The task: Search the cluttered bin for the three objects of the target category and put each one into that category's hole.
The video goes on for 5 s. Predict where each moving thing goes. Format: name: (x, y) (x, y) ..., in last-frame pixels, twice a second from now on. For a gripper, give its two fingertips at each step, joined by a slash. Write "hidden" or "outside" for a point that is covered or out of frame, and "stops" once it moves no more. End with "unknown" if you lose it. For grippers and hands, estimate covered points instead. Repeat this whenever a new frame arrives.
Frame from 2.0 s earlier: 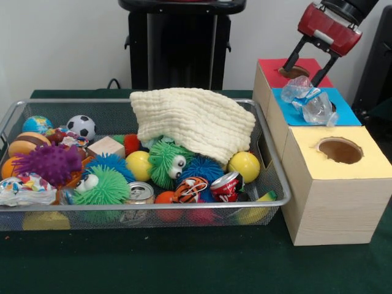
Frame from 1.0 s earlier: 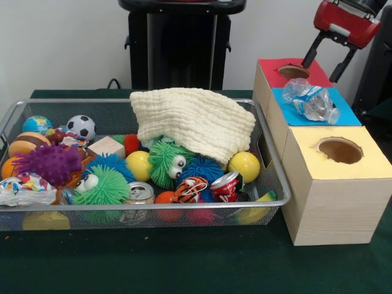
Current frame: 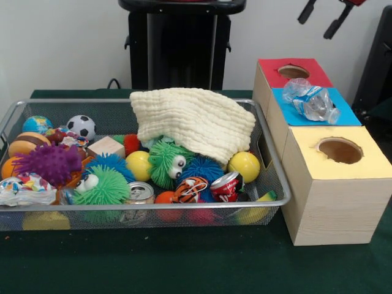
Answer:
gripper: (323, 39)/(303, 27) (301, 12)/outside (270, 12)/outside (264, 14)/(244, 0) (269, 21)/(248, 8) (282, 29)/(258, 16) (281, 38)/(257, 25) (280, 41)/(255, 28) (284, 44)/(259, 32) (288, 47)/(263, 35) (288, 47)/(263, 35)

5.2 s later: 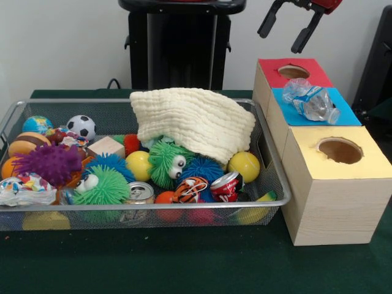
gripper: (289, 47)/(264, 35) (288, 48)/(263, 35) (288, 48)/(263, 36) (291, 49)/(266, 37) (292, 53)/(267, 41) (288, 66)/(263, 53) (282, 74)/(258, 62) (280, 78)/(256, 65) (275, 92)/(252, 79) (279, 97)/(256, 84) (284, 97)/(260, 84)

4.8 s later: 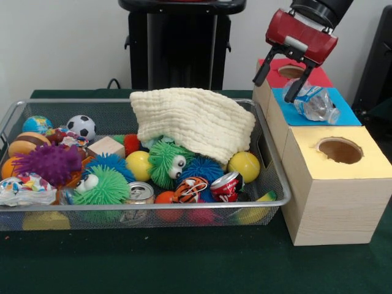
gripper: (283, 97)/(260, 84) (283, 97)/(260, 84) (285, 98)/(261, 85) (288, 99)/(264, 86) (287, 99)/(264, 87) (282, 104)/(259, 92) (279, 107)/(257, 95) (286, 112)/(265, 100) (288, 114)/(266, 102) (289, 116)/(268, 104) (295, 118)/(274, 106)

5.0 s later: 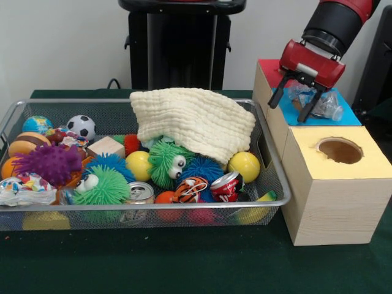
gripper: (295, 118)/(274, 106) (289, 118)/(268, 106) (285, 116)/(264, 104) (276, 112)/(255, 100) (276, 108)/(255, 97) (286, 96)/(264, 85) (289, 91)/(267, 80) (277, 84)/(257, 73) (270, 74)/(251, 61) (275, 63)/(256, 49) (300, 57)/(279, 43)

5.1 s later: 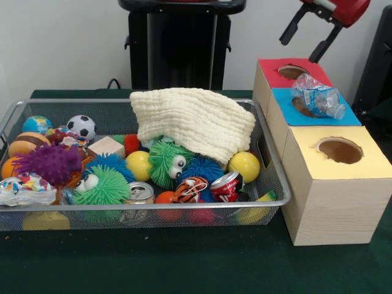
gripper: (306, 57)/(284, 43) (325, 56)/(302, 42) (339, 66)/(316, 52) (336, 79)/(314, 65) (334, 83)/(313, 68) (331, 86)/(309, 71) (327, 91)/(306, 76) (325, 94)/(304, 79) (325, 94)/(305, 79) (329, 96)/(309, 81) (329, 102)/(309, 88)

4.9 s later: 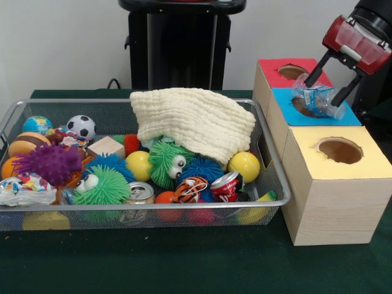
gripper: (329, 101)/(310, 86) (333, 105)/(313, 90) (335, 105)/(314, 91) (335, 105)/(314, 91) (331, 105)/(311, 90) (336, 105)/(315, 91) (337, 106)/(317, 92) (338, 107)/(318, 93) (338, 107)/(318, 93) (334, 106)/(314, 93) (328, 106)/(307, 93)

